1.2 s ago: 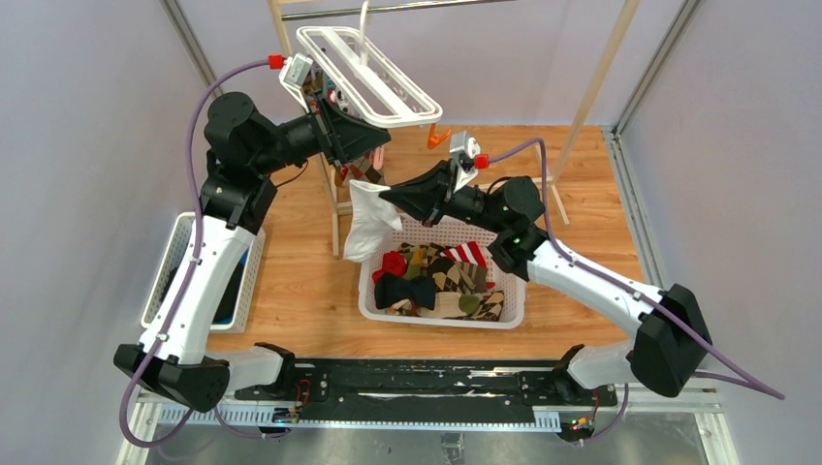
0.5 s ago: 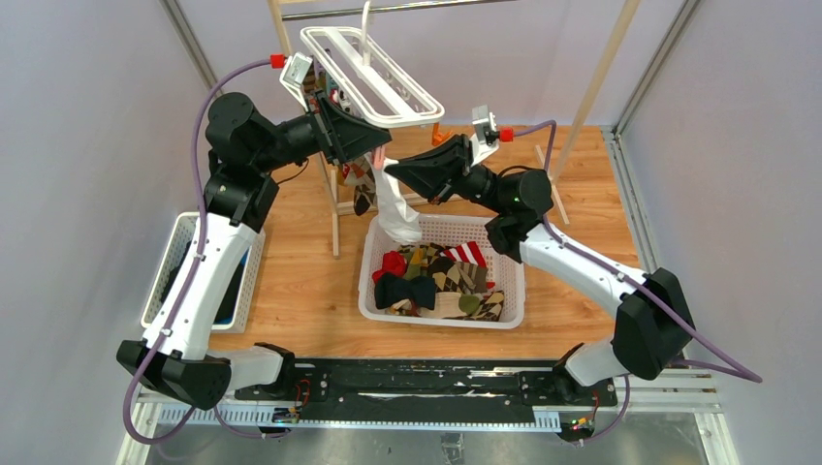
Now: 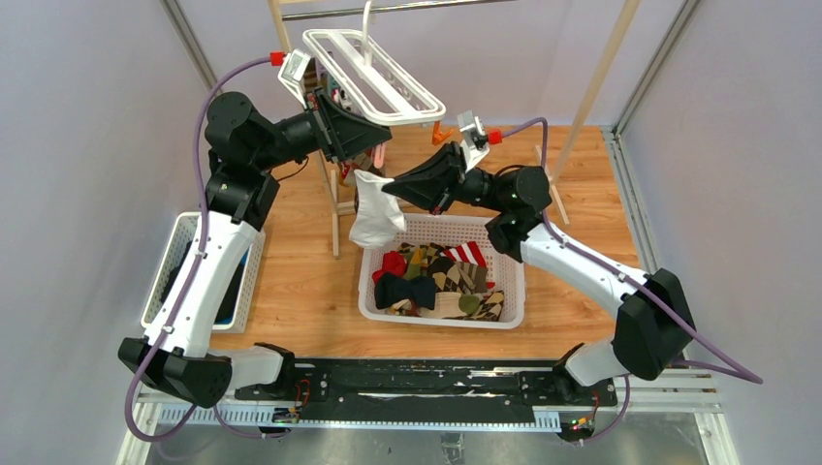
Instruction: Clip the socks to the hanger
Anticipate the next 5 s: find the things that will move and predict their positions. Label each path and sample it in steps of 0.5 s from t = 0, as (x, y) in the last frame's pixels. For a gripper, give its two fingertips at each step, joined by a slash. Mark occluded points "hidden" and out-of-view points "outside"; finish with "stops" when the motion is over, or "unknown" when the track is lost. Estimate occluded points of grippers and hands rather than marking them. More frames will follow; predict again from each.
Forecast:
white sock: (375, 211) (374, 204) (367, 200) (369, 202) (379, 202) (390, 194) (393, 195) (389, 193) (404, 190) (417, 186) (442, 168)
white clip hanger: (374, 78) (375, 77) (375, 78) (376, 79) (376, 79) (379, 77) (393, 75) (389, 73) (393, 74) (389, 74) (385, 68)
brown and olive striped sock: (326, 118) (327, 117) (326, 117) (328, 117) (329, 116) (332, 114) (349, 102) (336, 90) (345, 100) (329, 121) (326, 123)
red patterned sock: (345, 141) (347, 139) (346, 139) (347, 139) (347, 139) (348, 137) hidden (348, 125) (359, 128) (356, 137) (357, 136)
brown argyle sock: (365, 173) (369, 173) (371, 177) (371, 177) (367, 175) (365, 174) (376, 168) (362, 171) (376, 169) (384, 170) (402, 164)
robot's left gripper: (389, 129)/(390, 131) (389, 131)/(391, 133) (388, 131)/(389, 132) (389, 133)/(390, 135) (388, 133)/(389, 135) (386, 132)/(390, 139) (383, 134)/(388, 143) (351, 147)/(367, 161) (298, 189)/(328, 196) (286, 216)/(319, 219) (288, 223)/(321, 225)
robot's right gripper: (383, 184)/(383, 184) (376, 173)/(376, 172) (380, 164)/(380, 164) (381, 163)/(381, 163) (388, 156)/(388, 155) (388, 155)/(388, 155) (390, 159)/(391, 154) (402, 187)/(412, 159) (469, 191)/(502, 185) (589, 215)/(621, 235) (577, 225)/(608, 237)

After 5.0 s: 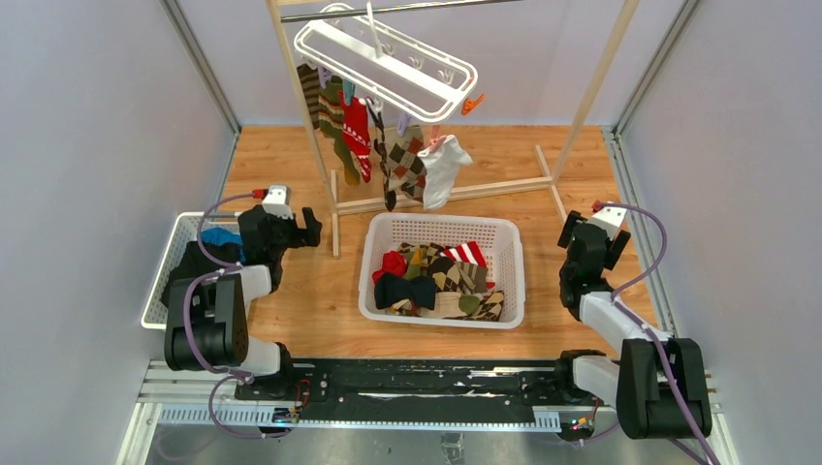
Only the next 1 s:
white sock: (442, 168) (448, 160) (452, 155)
robot's right gripper: (580, 227)/(611, 240) (549, 243)/(583, 248) (546, 231)/(581, 235)

